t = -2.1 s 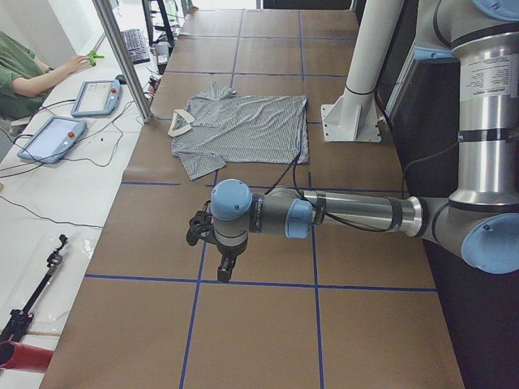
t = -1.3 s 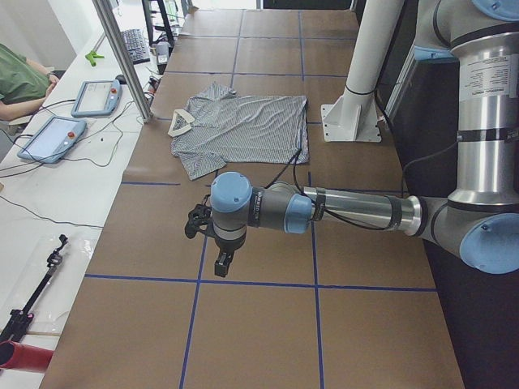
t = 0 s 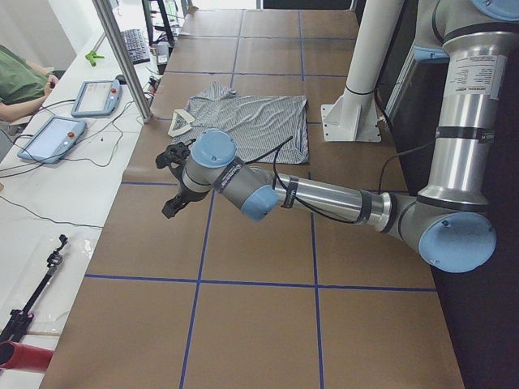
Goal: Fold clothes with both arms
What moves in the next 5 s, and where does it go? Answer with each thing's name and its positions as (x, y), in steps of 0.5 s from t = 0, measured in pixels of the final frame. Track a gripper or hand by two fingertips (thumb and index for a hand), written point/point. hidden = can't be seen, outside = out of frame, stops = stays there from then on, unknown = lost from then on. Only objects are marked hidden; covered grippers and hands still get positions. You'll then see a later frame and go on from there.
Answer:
human hand on the left: (55, 77)/(58, 81) (55, 77)/(58, 81) (55, 77)/(58, 81) (56, 76)/(58, 80) (59, 72)/(62, 75) (61, 62)/(63, 66) (64, 52)/(63, 57) (62, 50)/(63, 52) (59, 50)/(63, 48) stops
human hand on the right: (50, 82)/(54, 83) (50, 82)/(54, 83) (50, 82)/(54, 83) (51, 82)/(55, 82) (54, 80)/(59, 80) (56, 70)/(61, 70) (59, 61)/(63, 60) (62, 64)/(67, 64) (67, 70)/(71, 72) stops
robot's right gripper: (248, 0)/outside (233, 10)/(233, 6) (221, 39)/(223, 34) (215, 68)/(218, 63) (214, 79)/(216, 75) (214, 83)/(215, 79) (215, 85)/(216, 81) (215, 85)/(216, 82) (214, 84)/(214, 83) (214, 85)/(214, 85) (213, 99)/(213, 99)

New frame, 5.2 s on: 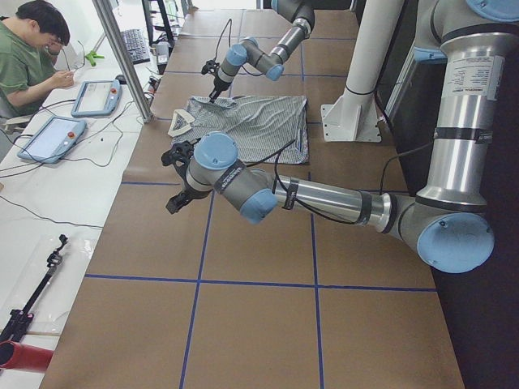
human hand on the left: (58, 48)/(62, 45) (58, 48)/(62, 45) (57, 46)/(61, 42) (55, 44)/(58, 38) (55, 45)/(57, 39) (56, 46)/(56, 41) (56, 47)/(57, 43) (55, 48)/(59, 45) (55, 49)/(60, 47) (49, 48)/(53, 45) (44, 48)/(46, 43)
robot's left gripper: (176, 209)/(200, 192) (176, 208)/(200, 192) (173, 204)/(198, 188) (181, 184)/(201, 168) (187, 169)/(195, 154) (188, 168)/(192, 157) (187, 176)/(190, 167) (191, 178)/(193, 169) (191, 180)/(193, 171) stops
robot's right gripper: (212, 102)/(212, 102) (212, 104)/(212, 103) (203, 99)/(210, 90) (202, 66)/(205, 57) (213, 33)/(212, 27) (217, 25)/(216, 20) stops

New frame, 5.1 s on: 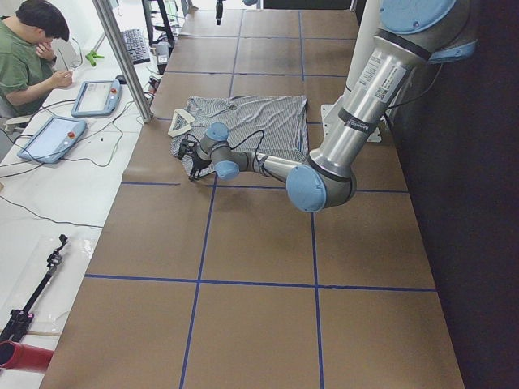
human hand on the left: (43, 48)/(45, 43) (46, 47)/(48, 43) (49, 47)/(52, 43) (49, 47)/(55, 43) (49, 47)/(55, 43) (50, 47)/(56, 43) (52, 47)/(56, 43) (53, 47)/(57, 43) (58, 48)/(59, 43) (57, 48)/(56, 42) (55, 47)/(53, 42)
robot's left gripper: (192, 179)/(193, 175) (193, 169)/(193, 169) (202, 142)/(202, 141) (209, 133)/(209, 130) (213, 130)/(217, 118) (231, 129)/(236, 114) (264, 135)/(266, 118) (283, 152)/(282, 137) (294, 162)/(293, 151) (303, 165)/(302, 156) (305, 162)/(304, 157)
robot's right gripper: (218, 26)/(217, 21) (218, 26)/(218, 21) (219, 26)/(219, 20) (219, 26)/(219, 20) (223, 27)/(224, 22) (248, 40)/(252, 36) (275, 64)/(281, 59) (286, 72)/(291, 68) stops

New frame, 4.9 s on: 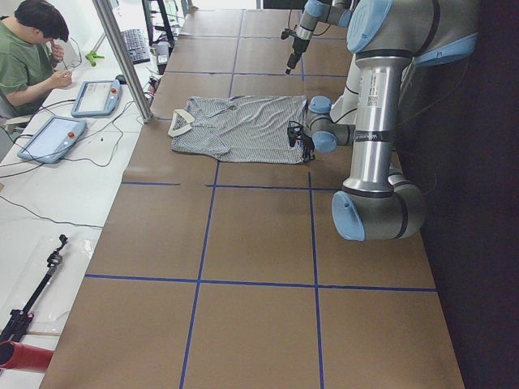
striped polo shirt: (241, 130) (241, 130) (241, 130) (241, 130) (241, 130) (241, 130) (241, 129) (247, 125) (253, 121) (259, 117) (253, 120)
human hand on the left: (55, 47)/(54, 41) (51, 48)/(51, 43) (50, 49)/(50, 44) (56, 49)/(56, 43) (57, 48)/(57, 43) (55, 47)/(55, 42) (53, 46)/(53, 42) (54, 48)/(55, 47) (55, 51)/(57, 52) (56, 53)/(59, 57) (54, 50)/(57, 51)
human hand on the right: (66, 70)/(71, 71) (66, 70)/(71, 71) (66, 70)/(71, 71) (66, 70)/(71, 71) (66, 70)/(71, 71) (66, 70)/(71, 71) (66, 70)/(71, 71) (63, 69)/(67, 71) (59, 69)/(63, 70) (55, 69)/(59, 70) (49, 64)/(53, 62)
robot's left gripper: (305, 162)/(304, 158) (304, 161)/(304, 160) (304, 161)/(304, 160) (304, 159)/(304, 159) (304, 159)/(304, 158) (304, 158)/(304, 158) (304, 158)/(304, 158) (305, 156)/(305, 155) (315, 133)/(315, 133) (316, 102)/(316, 102) (284, 107)/(284, 107)
robot's right gripper: (287, 74)/(292, 69) (288, 75)/(293, 71) (295, 86)/(300, 81) (300, 96)/(304, 90) (300, 99)/(304, 94) (300, 100)/(304, 95) (301, 100)/(303, 97) (301, 96)/(301, 96) (302, 76)/(302, 76) (309, 49)/(309, 49) (284, 48)/(284, 48)

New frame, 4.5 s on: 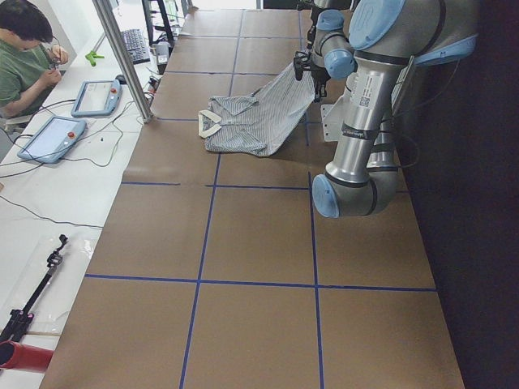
striped polo shirt: (259, 117) (252, 120) (246, 123) (240, 127) stops
human hand on the left: (56, 53)/(59, 57) (54, 50)/(57, 51) (52, 48)/(54, 45) (50, 46)/(51, 39) outside outside outside outside outside outside outside
human hand on the right: (55, 69)/(59, 70) (49, 63)/(53, 62) (43, 58)/(47, 54) (36, 52)/(40, 46) outside outside outside outside outside outside outside
robot's left gripper: (316, 102)/(316, 102) (283, 107)/(283, 107) (248, 117)/(248, 117) (225, 132)/(225, 132) (218, 144)/(218, 144) (216, 149)/(216, 148) (217, 147)/(221, 138) (237, 147)/(243, 134) (262, 152)/(263, 140) (270, 156)/(270, 149) (277, 156)/(276, 150)
robot's right gripper: (309, 49)/(309, 49) (284, 48)/(284, 48) (243, 62)/(243, 62) (219, 82)/(219, 82) (216, 88)/(216, 88) (218, 88)/(218, 88) (215, 87)/(219, 81) (219, 74)/(223, 66) stops

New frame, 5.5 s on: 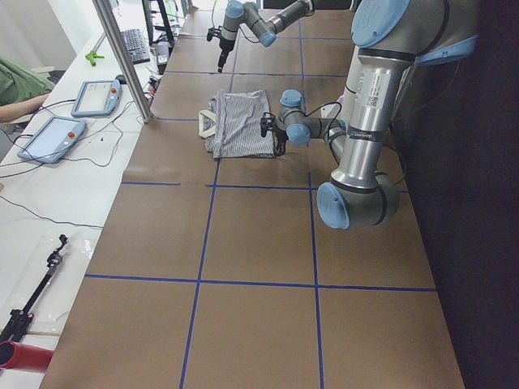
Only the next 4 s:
striped polo shirt: (238, 126) (238, 126) (238, 126) (238, 126) (236, 126) (228, 134) (220, 142) (217, 145) (215, 148)
human hand on the left: outside outside outside outside (45, 70)/(51, 76) (48, 75)/(53, 80) (50, 79)/(54, 83) stops
robot's left gripper: (278, 156)/(278, 150) (273, 156)/(273, 150) (272, 157)/(272, 150) (272, 156)/(272, 151) (266, 154)/(266, 154) (234, 168)/(234, 168) (188, 177)/(188, 177) (168, 182)/(169, 181) (166, 181)/(176, 170)
robot's right gripper: (220, 72)/(223, 64) (220, 72)/(223, 64) (220, 72)/(223, 64) (220, 72)/(223, 64) (220, 73)/(224, 64) (220, 73)/(224, 64) (220, 73)/(223, 64) (219, 74)/(223, 66) (212, 86)/(220, 80)

